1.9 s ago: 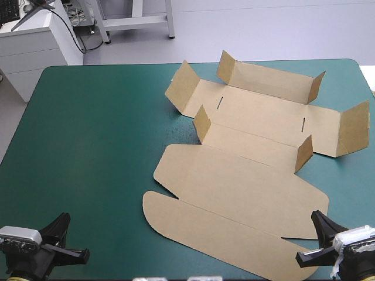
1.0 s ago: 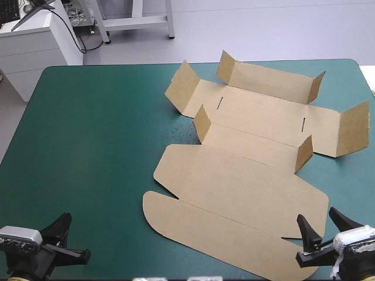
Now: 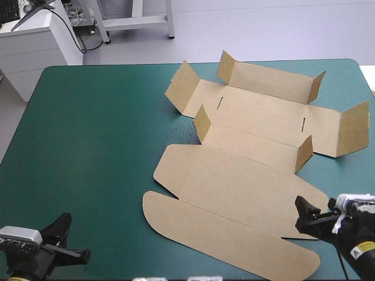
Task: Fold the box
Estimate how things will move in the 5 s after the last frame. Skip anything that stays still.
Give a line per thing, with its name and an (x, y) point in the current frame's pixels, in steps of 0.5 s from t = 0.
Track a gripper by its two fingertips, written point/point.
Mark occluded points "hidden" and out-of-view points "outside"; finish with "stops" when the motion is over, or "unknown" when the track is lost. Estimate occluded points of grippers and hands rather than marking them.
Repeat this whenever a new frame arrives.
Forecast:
brown cardboard box: (251, 163) (251, 163) (251, 163) (251, 163) (250, 163) (232, 161) (207, 173) (195, 184) (195, 185) (194, 180) (194, 179)
right gripper: (298, 197)/(332, 199) (299, 170)/(326, 169) (294, 151)/(322, 152) (294, 153)/(318, 154) (301, 155)/(304, 155) (284, 142)/(288, 142) (246, 132)/(250, 131) (216, 129)/(218, 126) (203, 129)/(203, 127) (197, 128)/(198, 124) (196, 130)/(198, 115)

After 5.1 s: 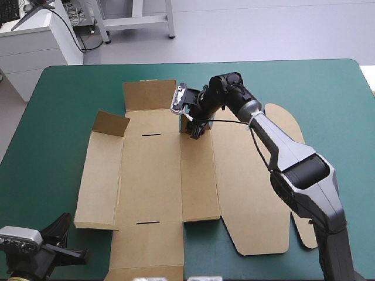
brown cardboard box: (194, 179) (194, 179) (194, 179) (194, 179) (194, 179) (194, 179) (194, 179) (195, 179) (193, 177) (180, 174) (187, 176)
left gripper: (65, 213)/(70, 214) (64, 213)/(70, 214) (51, 211)/(82, 214) (44, 194)/(84, 197) (52, 155)/(89, 156) (90, 159)/(96, 158) (87, 183)/(100, 184) (102, 198)/(115, 193) (107, 180)/(110, 179) (111, 121)/(114, 122) (142, 109)/(144, 112)
right gripper: (195, 130)/(198, 112) (201, 105)/(219, 102) (212, 93)/(238, 90) (238, 105)/(264, 103) (272, 142)/(297, 137) (300, 180)/(328, 174) (305, 197)/(336, 190) (302, 201)/(334, 196) stops

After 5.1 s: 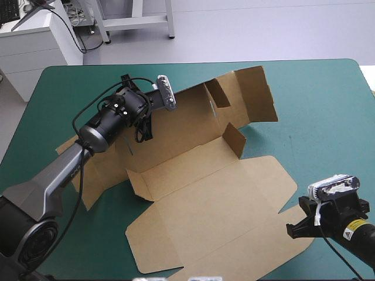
brown cardboard box: (189, 176) (204, 181) (219, 187) (216, 190) (216, 189) (216, 188) (215, 189) (213, 189) (211, 189) stops
left gripper: (146, 108)/(148, 111) (170, 111)/(171, 115) (185, 121)/(185, 124) (185, 129)/(185, 132) stops
right gripper: (302, 199)/(333, 194) (302, 199)/(333, 194) (302, 199)/(333, 194) (301, 201)/(333, 196) (289, 205)/(322, 197) (287, 158)/(306, 154) (286, 119)/(292, 118) (286, 115)/(290, 116) (283, 124)/(285, 127) (270, 142)/(271, 147) (255, 149)/(257, 151)

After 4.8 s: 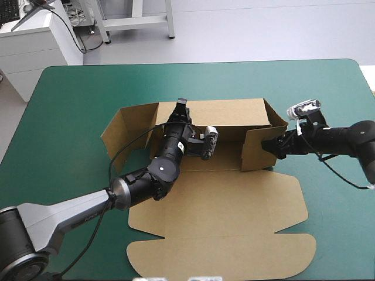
brown cardboard box: (210, 190) (210, 190) (209, 190) (207, 191) (206, 190) (213, 171) (214, 163) (212, 163) (207, 166) (201, 171) (200, 176)
left gripper: (186, 128)/(186, 131) (186, 128)/(186, 131) (186, 128)/(187, 131) (187, 128)/(187, 131) (192, 109)/(191, 133) (197, 110)/(195, 135) (188, 126)/(188, 137) (143, 107)/(143, 112) (102, 111)/(101, 116) (70, 139)/(71, 143) (61, 146)/(62, 150)
right gripper: (262, 143)/(262, 147) (247, 154)/(255, 153) (246, 146)/(268, 140) (255, 142)/(264, 139) (258, 140)/(263, 139) (263, 123)/(268, 122) (264, 116)/(268, 115) (262, 116)/(267, 115) (257, 118)/(262, 116) (250, 120)/(255, 119) (251, 117)/(256, 117)

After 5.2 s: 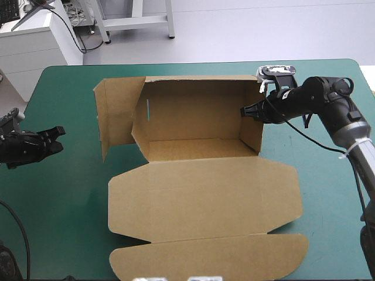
brown cardboard box: (200, 179) (203, 187) (205, 196) (204, 198) (204, 198) (204, 198) (204, 198) (204, 198) (204, 198) (209, 191) (202, 175)
right gripper: (253, 115)/(258, 114) (251, 126)/(255, 125) (248, 136)/(253, 136) (242, 133)/(262, 131) (241, 126)/(271, 123) (245, 127)/(275, 124) (239, 136)/(271, 133) (239, 143)/(266, 140) (245, 146)/(260, 143) (254, 133)/(259, 132) (267, 117)/(272, 116)

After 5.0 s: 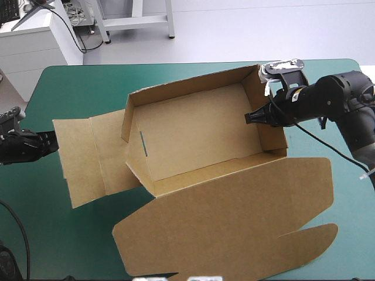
brown cardboard box: (202, 175) (186, 162) (206, 167) (207, 167) (213, 168) (218, 169) (216, 170) (208, 172) (198, 174) (200, 182) (201, 190)
left gripper: (64, 141)/(66, 146) (74, 146)/(74, 150) (120, 132)/(120, 136) (141, 115)/(141, 120) (146, 109)/(147, 114) (156, 112)/(156, 117) (159, 117)/(160, 123) (161, 125)/(161, 131) (146, 124)/(150, 127) (136, 133)/(143, 133) (141, 141)/(146, 142)
right gripper: (267, 117)/(272, 116) (257, 110)/(261, 109) (260, 107)/(264, 107) (258, 107)/(263, 107) (262, 107)/(266, 106) (264, 106)/(268, 106) (259, 108)/(264, 107) (248, 112)/(253, 111) (240, 115)/(245, 114) (242, 125)/(246, 124) (243, 135)/(248, 135)

